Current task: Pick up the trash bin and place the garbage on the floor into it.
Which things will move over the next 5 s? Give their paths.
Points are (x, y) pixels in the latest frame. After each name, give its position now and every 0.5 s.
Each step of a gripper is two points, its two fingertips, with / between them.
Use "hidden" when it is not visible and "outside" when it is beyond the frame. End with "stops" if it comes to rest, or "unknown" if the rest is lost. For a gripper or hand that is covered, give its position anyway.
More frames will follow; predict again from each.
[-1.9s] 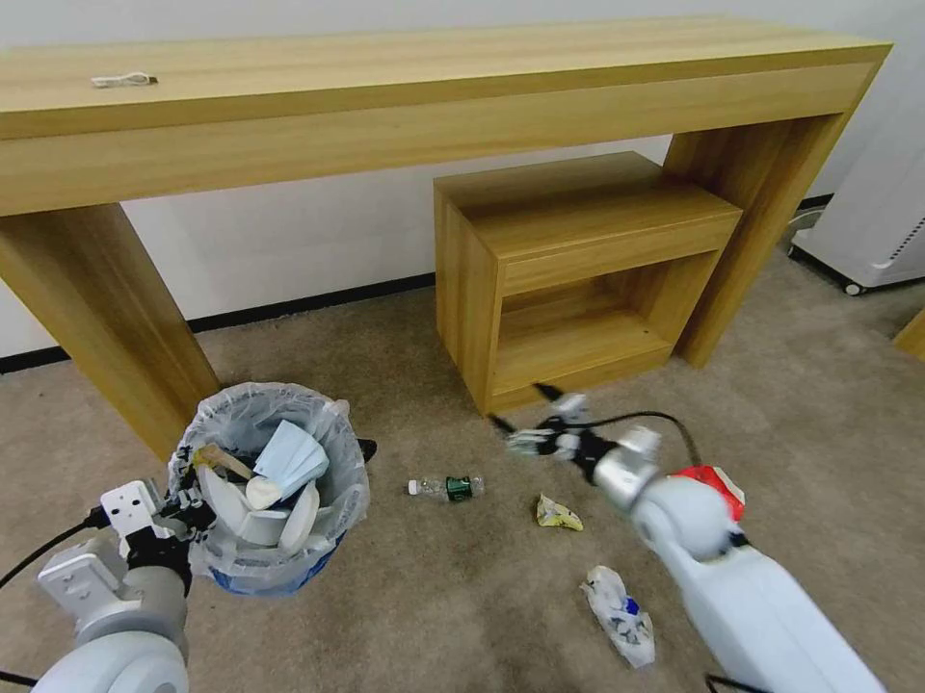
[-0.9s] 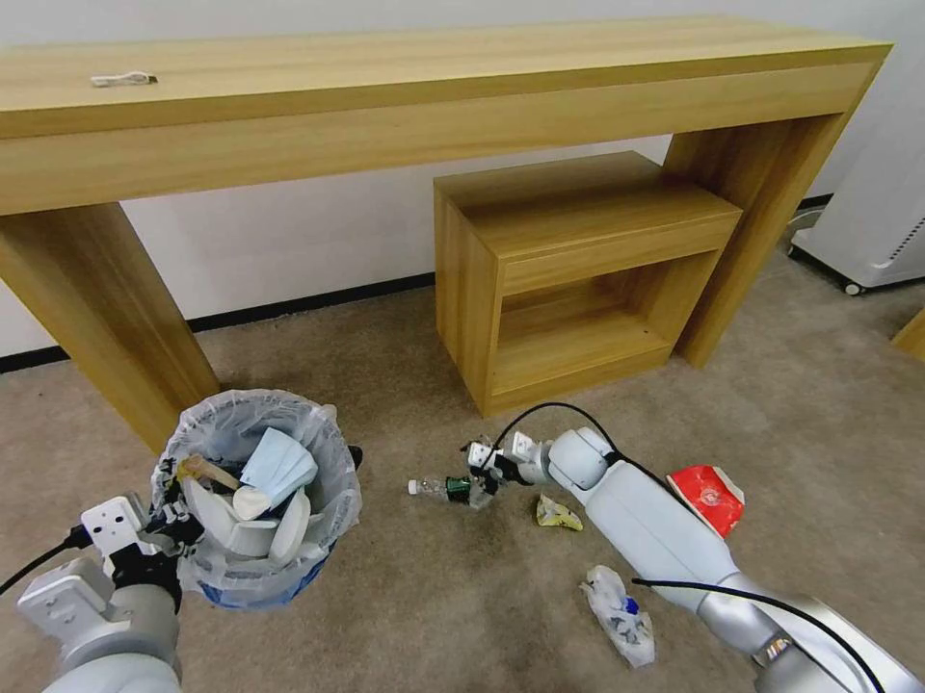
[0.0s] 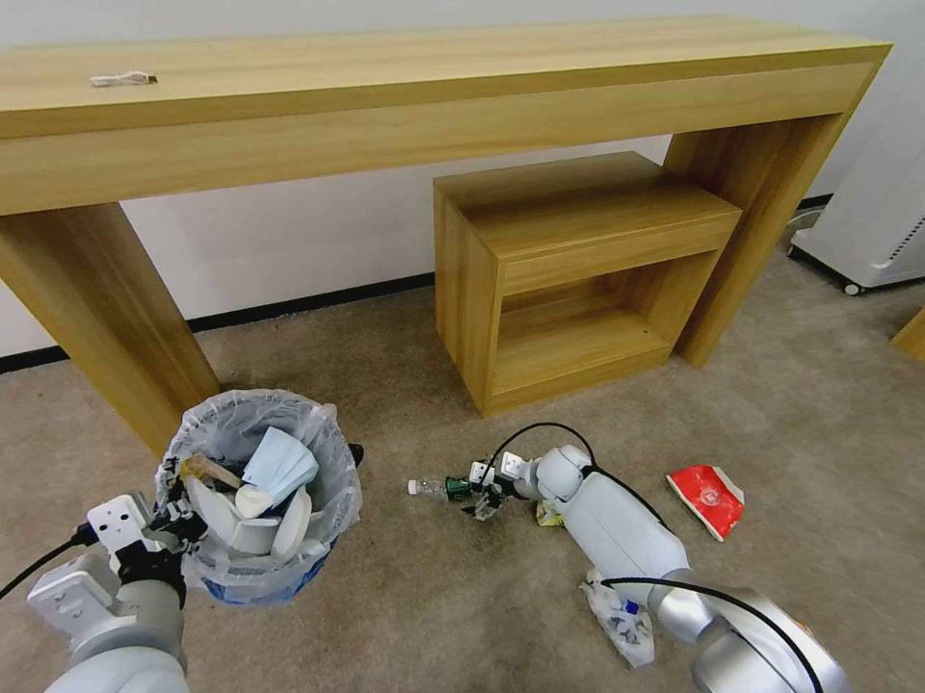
blue trash bin with white liner: (260, 497) (262, 497) (260, 497) (259, 500) (260, 500) (261, 500) (264, 497) (264, 497) (274, 499) (287, 502) (289, 502)
clear plastic bottle with green label: (448, 488) (445, 485) (435, 472) (422, 469) (422, 471) (422, 473) (423, 474) (426, 465) (368, 433) (295, 395) (262, 410)
robot's left gripper: (181, 486)/(181, 486) (184, 486)/(184, 486) (182, 486)/(183, 486) (180, 488)/(181, 488) (182, 489)/(182, 488) (183, 490)/(184, 490) (187, 487)/(188, 486) (187, 486)/(188, 486) (191, 490)/(192, 490) (216, 489)/(216, 489) (213, 489)/(213, 489)
robot's right gripper: (476, 469)/(467, 509) (483, 476)/(478, 490) (472, 481)/(472, 481) (456, 470)/(448, 496) (443, 467)/(436, 515) (447, 452)/(425, 492) (456, 462)/(435, 493) (450, 469)/(441, 483) (428, 415)/(422, 426) (333, 398)/(326, 412) (294, 422)/(284, 449)

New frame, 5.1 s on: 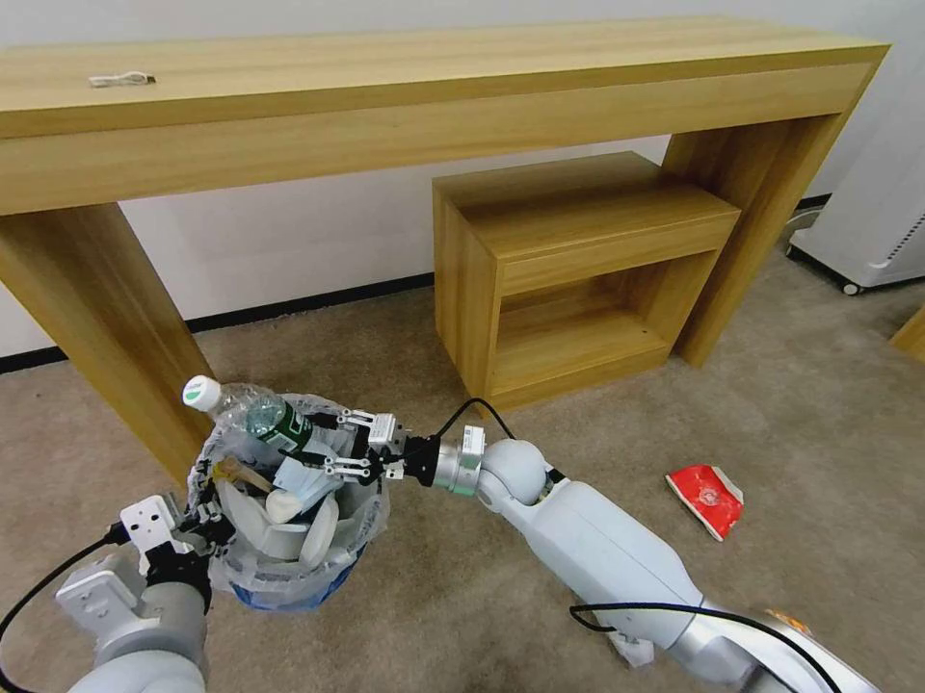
clear plastic bottle with green label: (257, 416) (293, 508) (294, 511) (294, 507) (291, 501) stops
long red wrapper: hidden hidden hidden hidden hidden hidden (736, 683) (723, 651) (705, 638) stops
crushed orange can: (781, 641) (781, 641) hidden hidden (781, 641) (761, 625) (705, 582) (632, 537) (616, 528) stops
crumpled white plastic bag: (619, 615) (619, 615) (619, 615) (619, 615) (619, 615) (605, 608) (563, 589) (506, 573) (493, 570) stops
robot's left gripper: (213, 489)/(214, 488) (208, 487)/(208, 486) (201, 493)/(202, 492) (203, 491)/(204, 490) (207, 481)/(208, 480) (199, 484)/(200, 484) stops
robot's right gripper: (301, 420)/(288, 457) (325, 388)/(299, 457) (475, 306)/(427, 351) (733, 290)/(652, 308) (877, 308)/(766, 318) (848, 318)/(743, 326) (844, 321)/(739, 329) (840, 320)/(734, 329) (836, 321)/(730, 330) (731, 356)/(651, 387) (646, 462)/(607, 514)

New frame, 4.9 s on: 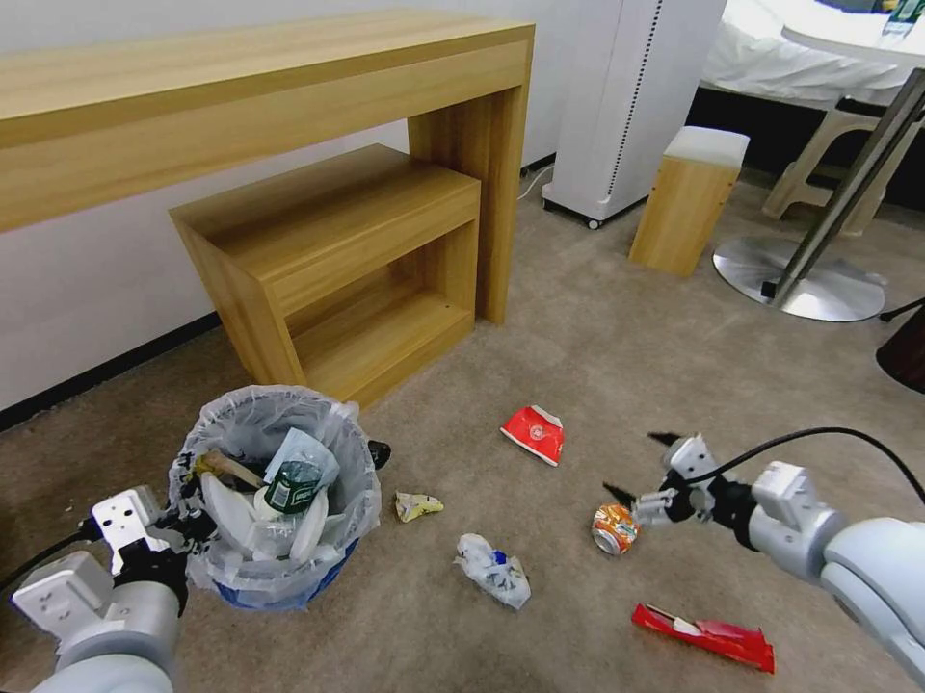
blue trash bin with white liner: (276, 495) (276, 499) (271, 502) (264, 505) (262, 506) (260, 505) (262, 505) (266, 505) (302, 515) (303, 508) (303, 506)
clear plastic bottle with green label: (285, 502) (285, 505) (280, 508) (273, 511) (271, 511) (269, 510) (271, 509) (275, 508) (309, 518) stops
long red wrapper: (705, 638) (705, 638) (705, 638) (705, 638) (705, 638) (705, 640) (685, 620) (596, 469) (487, 315) (348, 367) (320, 398)
robot's left gripper: (196, 484)/(197, 483) (196, 488)/(197, 488) (186, 492)/(187, 491) (183, 495)/(183, 495) (180, 496)/(181, 496) (181, 495)/(182, 495) (182, 494)/(182, 494) (187, 495)/(187, 494) (226, 502)/(226, 502) (229, 494)/(229, 494) (230, 492)/(231, 491)
robot's right gripper: (649, 443)/(605, 493) (674, 544)/(644, 601) (679, 599)/(653, 649) (691, 607)/(675, 662) (689, 597)/(678, 652) (677, 616)/(672, 644) (667, 616)/(666, 617) (581, 458)/(581, 459) (485, 291)/(485, 291) (334, 339)/(334, 339) (284, 378)/(284, 379)

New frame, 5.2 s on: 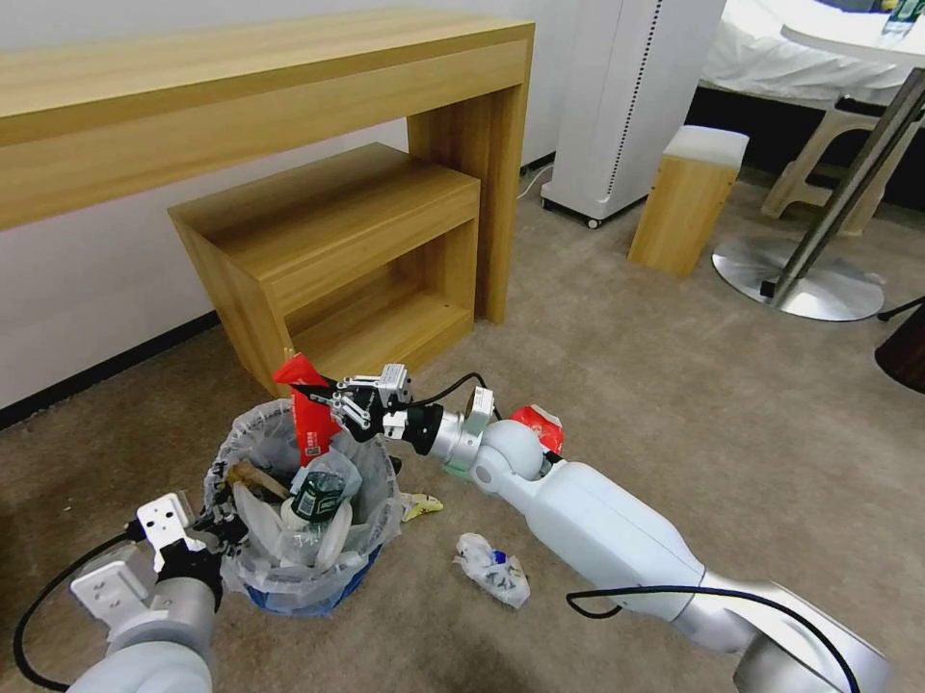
long red wrapper: (309, 410) (326, 432) (331, 444) stops
crushed orange can: hidden hidden hidden (616, 528) (616, 528) (616, 528) (616, 528) (616, 528) (616, 528) (613, 527) (600, 511)
robot's left gripper: (228, 492)/(229, 491) (225, 491)/(225, 491) (214, 490)/(215, 490) (213, 489)/(213, 489) stops
robot's right gripper: (287, 381)/(287, 381) (312, 386)/(297, 418) (400, 330)/(364, 386) (584, 419)/(540, 457) (609, 491)/(571, 526) (619, 511)/(594, 559) (610, 513)/(587, 559) (626, 521)/(601, 561) (615, 526)/(593, 554) (615, 534)/(604, 548) (607, 534)/(604, 537)

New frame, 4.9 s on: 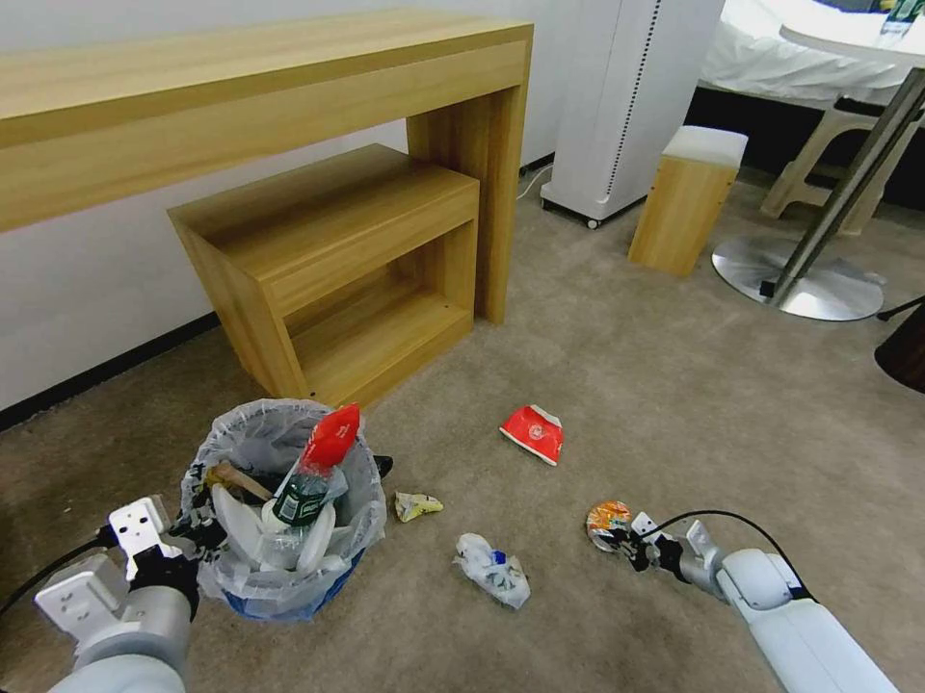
long red wrapper: (325, 448) (330, 449) (337, 456) (325, 462) (309, 467) (305, 469) (319, 463) (334, 458) (336, 454) stops
crushed orange can: (608, 526) (568, 455) (411, 410) (332, 435) (279, 474) (250, 502) (256, 511) (263, 520) (267, 529) stops
robot's left gripper: (207, 494)/(208, 494) (211, 493)/(212, 493) (226, 504)/(227, 503) (224, 500)/(225, 500) stops
robot's right gripper: (607, 535)/(604, 538) (577, 476)/(575, 479) (431, 422)/(429, 426) (315, 437)/(313, 442) (284, 485)/(283, 490) (262, 531)/(262, 538) (273, 531)/(273, 537) (279, 489)/(274, 516) (364, 402)/(343, 457) (536, 378)/(490, 409) (568, 475)/(519, 489)

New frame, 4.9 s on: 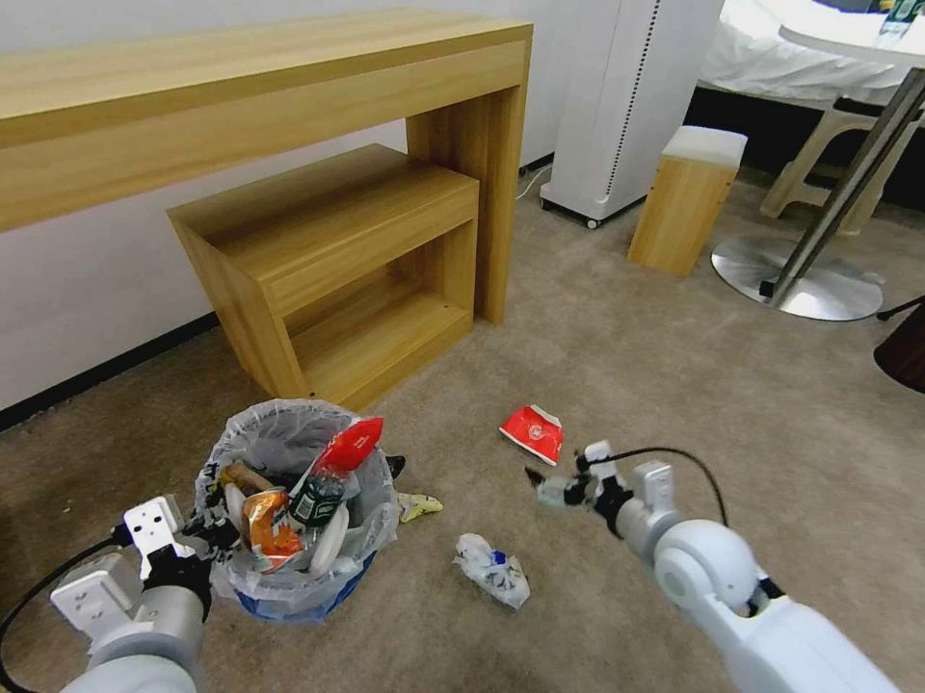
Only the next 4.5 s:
blue trash bin with white liner: (298, 510) (295, 513) (292, 515) (291, 514) (280, 512) (272, 511) (269, 514) (271, 514) (275, 510) (275, 507)
clear plastic bottle with green label: (308, 513) (305, 516) (302, 518) (301, 517) (290, 515) (282, 514) (279, 517) (281, 517) (285, 513) (285, 510)
long red wrapper: (343, 455) (340, 458) (337, 460) (334, 460) (324, 458) (315, 457) (312, 459) (314, 459) (318, 455) (318, 452)
crushed orange can: (272, 530) (269, 533) (266, 535) (264, 534) (254, 532) (246, 530) (243, 533) (246, 535) (250, 528) (251, 526)
crumpled white plastic bag: (493, 570) (493, 570) (493, 570) (493, 570) (493, 570) (497, 570) (465, 516) (373, 430) (253, 414) (257, 429)
robot's left gripper: (220, 494)/(221, 494) (216, 496)/(217, 495) (216, 501)/(217, 500) (213, 499)/(214, 498) (208, 498)/(209, 498) (194, 499)/(195, 498) (188, 500)/(188, 500) (192, 502)/(193, 502) (197, 496)/(197, 496) (199, 493)/(200, 493)
robot's right gripper: (576, 458)/(526, 473) (519, 510)/(475, 528) (499, 522)/(464, 552) (480, 542)/(448, 576) (492, 551)/(466, 581) (490, 562)/(482, 573) (483, 531)/(483, 532) (377, 433)/(377, 433) (251, 414)/(251, 414) (257, 424)/(249, 446)

